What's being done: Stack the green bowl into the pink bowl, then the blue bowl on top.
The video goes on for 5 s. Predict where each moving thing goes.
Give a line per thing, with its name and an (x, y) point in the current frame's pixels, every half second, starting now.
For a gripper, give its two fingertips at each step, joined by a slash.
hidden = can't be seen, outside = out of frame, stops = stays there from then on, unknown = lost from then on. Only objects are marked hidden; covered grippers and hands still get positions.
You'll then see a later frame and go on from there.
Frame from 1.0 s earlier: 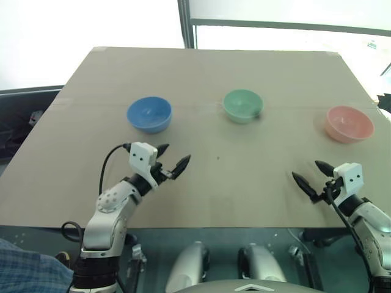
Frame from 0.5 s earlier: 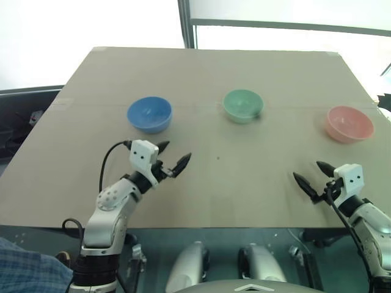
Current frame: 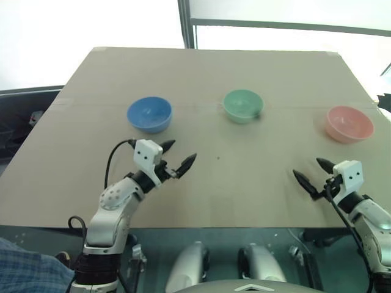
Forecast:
pink bowl: (349, 125) (349, 125) (350, 124) (352, 124) (341, 126) (298, 137) (254, 149) (235, 154) (232, 154) (232, 154) (226, 158)
blue bowl: (150, 115) (150, 115) (150, 115) (150, 115) (150, 115) (150, 115) (150, 115) (148, 115) (143, 116) (143, 116) (140, 117)
left gripper: (175, 140)/(197, 153) (197, 135)/(213, 155) (210, 123)/(224, 148) (212, 124)/(226, 150) (211, 126)/(225, 153) (203, 127)/(217, 153) (195, 129)/(210, 154) (191, 127)/(206, 150) (154, 110)/(178, 129) (138, 102)/(166, 121) (139, 105)/(166, 123)
right gripper: (316, 158)/(293, 170) (330, 135)/(307, 152) (337, 121)/(318, 138) (337, 126)/(325, 138) (327, 133)/(320, 143) (287, 146)/(285, 165) (248, 158)/(249, 187) (243, 124)/(241, 156) (239, 107)/(233, 128) (233, 112)/(229, 123) (234, 112)/(232, 119)

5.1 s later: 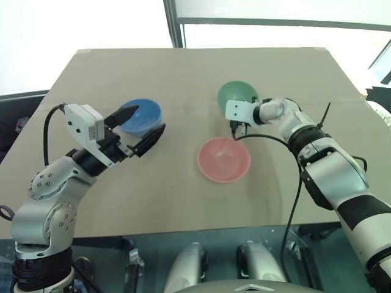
pink bowl: (224, 159) (225, 160) (225, 160) (231, 161) (232, 161) (234, 162) (235, 162) (235, 162) (235, 162) (235, 160) (236, 158)
green bowl: (238, 100) (231, 111) (228, 135) (232, 156) (233, 156) (234, 157) (235, 157) (235, 157) (235, 157) (235, 155) (236, 154)
blue bowl: (139, 117) (141, 116) (144, 116) (145, 115) (147, 114) (148, 114) (157, 114) (190, 112) (223, 110) (235, 133) (234, 149)
left gripper: (139, 106)/(166, 124) (152, 103)/(176, 122) (168, 102)/(187, 123) (178, 100)/(194, 122) (167, 109)/(183, 128) (157, 118)/(171, 133) (158, 124)/(171, 136) (189, 127)/(198, 138) (220, 131)/(224, 139) (231, 149)/(229, 161) (233, 150)/(225, 169)
right gripper: (235, 112)/(233, 118) (229, 115)/(227, 131) (228, 126)/(226, 152) (233, 119)/(227, 152) (266, 116)/(259, 149) (299, 113)/(292, 146) (318, 113)/(311, 146) (315, 114)/(308, 147) (312, 115)/(304, 148) (311, 117)/(303, 149) (311, 119)/(303, 151)

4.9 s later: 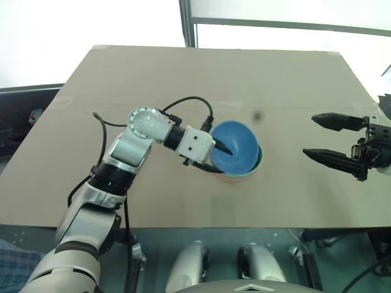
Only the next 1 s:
left gripper: (233, 154)/(224, 172) (232, 133)/(229, 157) (181, 132)/(188, 148)
right gripper: (311, 118)/(302, 150) (313, 120)/(304, 152) (324, 131)/(314, 158)

